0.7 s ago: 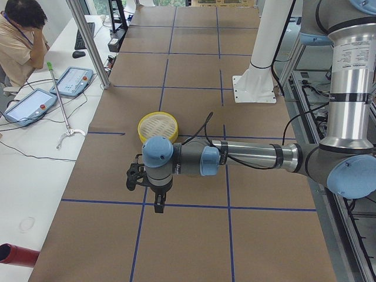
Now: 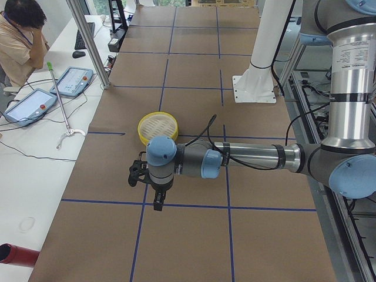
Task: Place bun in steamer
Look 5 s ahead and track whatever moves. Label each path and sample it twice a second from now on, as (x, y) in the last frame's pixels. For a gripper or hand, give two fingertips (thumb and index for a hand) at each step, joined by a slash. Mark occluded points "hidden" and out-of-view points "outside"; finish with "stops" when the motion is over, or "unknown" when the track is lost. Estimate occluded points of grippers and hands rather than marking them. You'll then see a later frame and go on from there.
pale white bun: hidden hidden hidden (194, 155) (194, 155) (194, 155) (194, 155) (194, 155) (189, 147) (183, 138) (177, 129)
black robot gripper: (157, 210)/(159, 201) (166, 190)/(168, 181) (175, 169)/(176, 162) (182, 158)/(183, 151) (186, 160)/(187, 153) (190, 161)/(190, 154) (192, 161)/(192, 155) (193, 160)/(193, 155) (188, 152)/(189, 147) (183, 143)/(183, 138) (177, 133)/(178, 129)
person's hand: (35, 29)/(39, 22) (34, 28)/(38, 21) (33, 27)/(36, 20) (32, 26)/(36, 19) (32, 26)/(36, 19) (32, 26)/(36, 18) (32, 26)/(36, 18) (32, 26)/(36, 18) (30, 24)/(35, 17) (29, 22)/(33, 15) (28, 20)/(32, 14)

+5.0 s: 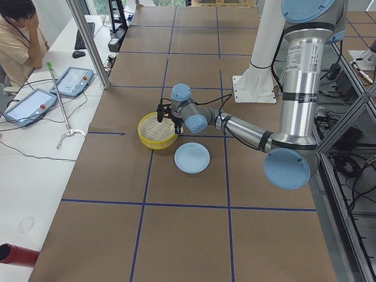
pale white bun: (177, 129) (163, 125) (160, 126) (161, 127) (161, 128) hidden hidden hidden (161, 128) stops
black robot gripper: (177, 133)/(178, 129) (163, 128)/(163, 124) (160, 129)/(161, 125) (161, 131)/(161, 126) (161, 132)/(161, 126) (154, 144)/(155, 137) (144, 160)/(145, 152) (138, 177)/(141, 169) (165, 203)/(166, 194) (172, 211)/(173, 202) (171, 213)/(172, 203)
person's hand: (28, 20)/(32, 14) (26, 17)/(30, 9) (26, 16)/(29, 7) (26, 16)/(28, 7) (26, 16)/(28, 7) (26, 16)/(28, 7) (26, 16)/(27, 7) (26, 16)/(27, 6) (21, 15)/(27, 6) (19, 15)/(27, 6) (18, 16)/(27, 6)

